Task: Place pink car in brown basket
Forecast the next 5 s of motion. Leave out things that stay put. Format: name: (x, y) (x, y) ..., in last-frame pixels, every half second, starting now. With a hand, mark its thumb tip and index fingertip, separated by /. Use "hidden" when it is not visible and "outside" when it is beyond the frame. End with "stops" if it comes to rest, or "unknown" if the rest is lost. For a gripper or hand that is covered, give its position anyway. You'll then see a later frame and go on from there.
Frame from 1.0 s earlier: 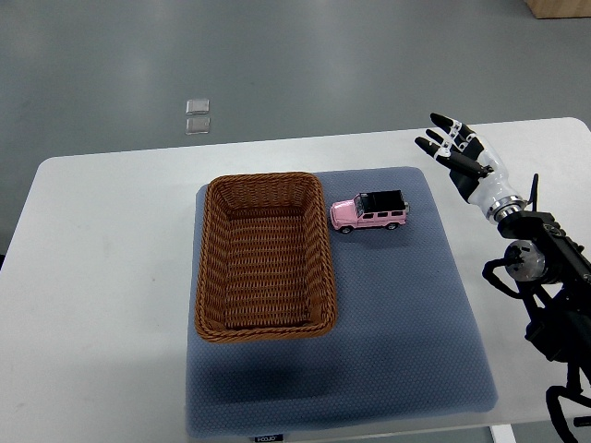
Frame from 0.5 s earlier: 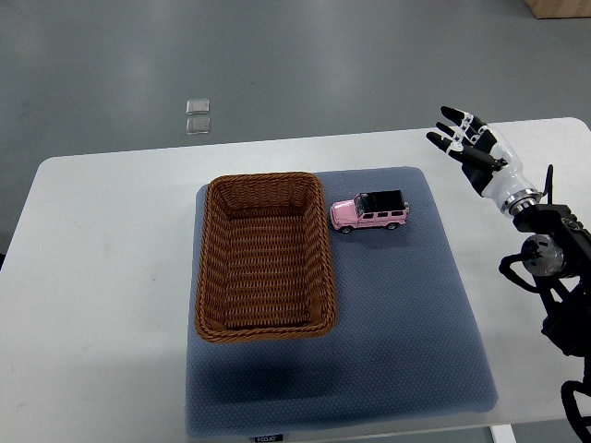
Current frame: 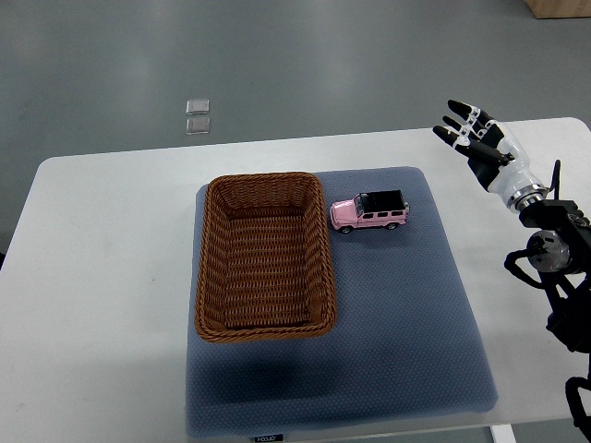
pink toy car: (369, 211) (369, 211) (369, 211) (369, 211) (369, 211) (371, 199) (375, 178) (327, 165) (267, 211) (260, 221) (258, 222)
white and black robot hand: (457, 148)/(434, 129) (407, 184)/(407, 144) (393, 206)/(376, 170) (378, 223)/(360, 187) (381, 224)/(363, 190) (384, 211)/(367, 180) (387, 188)/(371, 161) (342, 175)/(325, 145) (284, 217)/(261, 186) (285, 224)/(256, 188) (303, 191)/(286, 150)

